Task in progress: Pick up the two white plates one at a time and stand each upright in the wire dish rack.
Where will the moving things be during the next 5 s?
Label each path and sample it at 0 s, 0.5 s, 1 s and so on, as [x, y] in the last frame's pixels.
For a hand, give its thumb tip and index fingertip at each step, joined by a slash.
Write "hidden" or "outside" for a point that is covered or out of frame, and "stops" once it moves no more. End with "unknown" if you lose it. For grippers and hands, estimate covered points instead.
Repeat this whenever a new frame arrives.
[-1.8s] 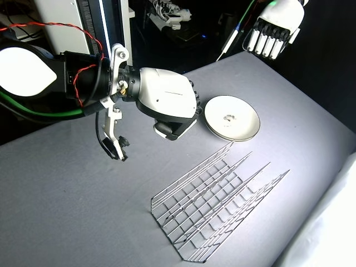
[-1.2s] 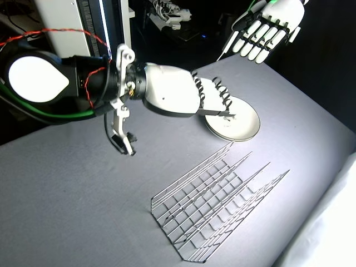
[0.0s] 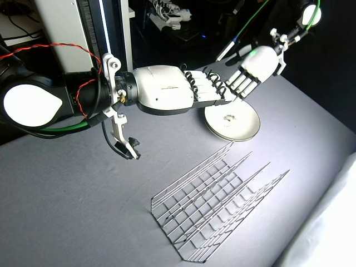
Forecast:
white plate: [232, 117] [232, 117] [232, 117] [230, 118] [225, 120] [213, 125] [220, 123] [228, 121] [231, 120] stops
left robot hand: [170, 103]/[232, 93] [164, 106]/[229, 93] [163, 116]/[227, 94] [165, 122]/[227, 95] [169, 124]/[227, 96] [173, 128]/[221, 103] [181, 128]/[227, 103] [182, 128]/[231, 104] [179, 131]/[228, 108] stops
right robot hand: [226, 64]/[222, 90] [232, 73]/[227, 102] [236, 78]/[232, 108] [232, 80]/[228, 109] [223, 82]/[217, 110] [214, 87]/[209, 117] [218, 87]/[216, 118] [226, 83]/[224, 115] [231, 79]/[227, 108] [235, 77]/[229, 106] [236, 78]/[230, 108]

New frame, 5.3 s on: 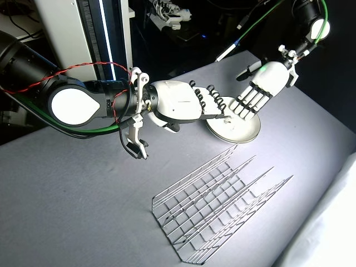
white plate: [234, 119] [229, 121] [225, 122] [225, 122] [225, 122] [224, 122] [224, 122] [224, 121] [222, 115] [224, 107] [231, 105]
left robot hand: [179, 130]/[226, 107] [178, 130]/[225, 109] [177, 131]/[224, 110] [189, 133]/[226, 114] [200, 135]/[229, 118] [205, 133]/[230, 117] [206, 128]/[231, 113] [207, 123]/[232, 108] [210, 110]/[238, 95] [215, 96]/[244, 83] [223, 93]/[251, 81]
right robot hand: [237, 79]/[231, 108] [229, 83]/[224, 112] [221, 87]/[217, 115] [221, 87]/[217, 115] [221, 87]/[217, 115] [226, 81]/[225, 109] [233, 70]/[238, 100] [241, 58]/[250, 91] [248, 58]/[264, 91] [250, 64]/[268, 97] [250, 68]/[268, 102]

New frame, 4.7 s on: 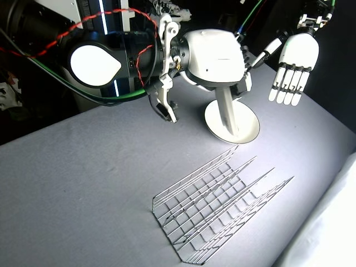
white plate: [225, 103] [234, 107] [243, 110] [251, 114] [241, 143] [230, 171] [217, 197] [213, 204] [216, 208] stops
white plate: [232, 121] [232, 121] [232, 121] [232, 121] [232, 121] [232, 121] [232, 121] [232, 121] [232, 121] [233, 121] [241, 120]
left robot hand: [218, 91]/[246, 79] [226, 94]/[253, 83] [234, 97]/[260, 87] [242, 100]/[267, 91] [233, 124]/[260, 121] [225, 147]/[252, 152] [212, 175]/[238, 188] [204, 185]/[230, 197] [201, 182]/[263, 213] [211, 141]/[289, 151] [196, 128]/[267, 114]
right robot hand: [251, 66]/[271, 100] [249, 69]/[266, 103] [247, 72]/[262, 106] [245, 75]/[257, 110] [239, 78]/[251, 112] [234, 81]/[246, 115] [231, 84]/[242, 117] stops

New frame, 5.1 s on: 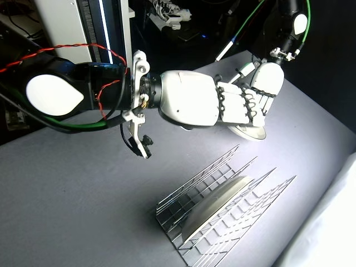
white plate: [243, 120] [243, 120] [243, 120] [243, 120] [243, 120] [242, 120] [240, 120] [237, 114] [234, 108] [243, 100] [261, 103]
left robot hand: [192, 127]/[260, 108] [188, 125]/[244, 106] [195, 131]/[244, 113] [211, 131]/[247, 116] [226, 130]/[250, 120] [228, 128]/[250, 117] [227, 125]/[249, 113] [226, 112]/[248, 103] [225, 99]/[248, 93] [231, 89]/[254, 83] [250, 90]/[276, 82]
right robot hand: [228, 85]/[243, 117] [228, 85]/[243, 117] [229, 85]/[243, 117] [229, 85]/[243, 117] [229, 85]/[244, 117] [237, 84]/[255, 117] [248, 82]/[268, 117] [254, 78]/[275, 112] [259, 75]/[283, 107] stops

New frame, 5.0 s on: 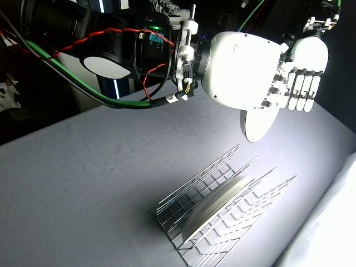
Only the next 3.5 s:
white plate: [217, 209] [217, 209] [217, 209] [216, 210] [210, 219] [209, 220] [208, 218] [207, 217]
white plate: [261, 103] [251, 123] [240, 149] [234, 158] [231, 163] stops
left robot hand: [250, 90]/[276, 82] [242, 106]/[266, 100] [233, 131]/[259, 132] [226, 139]/[253, 141] [221, 144]/[255, 152] [208, 128]/[255, 119] [193, 108]/[252, 75] [179, 87]/[250, 31]
right robot hand: [259, 75]/[282, 107] [259, 75]/[282, 107] [259, 75]/[282, 108] [259, 75]/[282, 107] [258, 75]/[280, 107] [254, 69]/[273, 102] [250, 62]/[265, 94] [246, 56]/[258, 87]

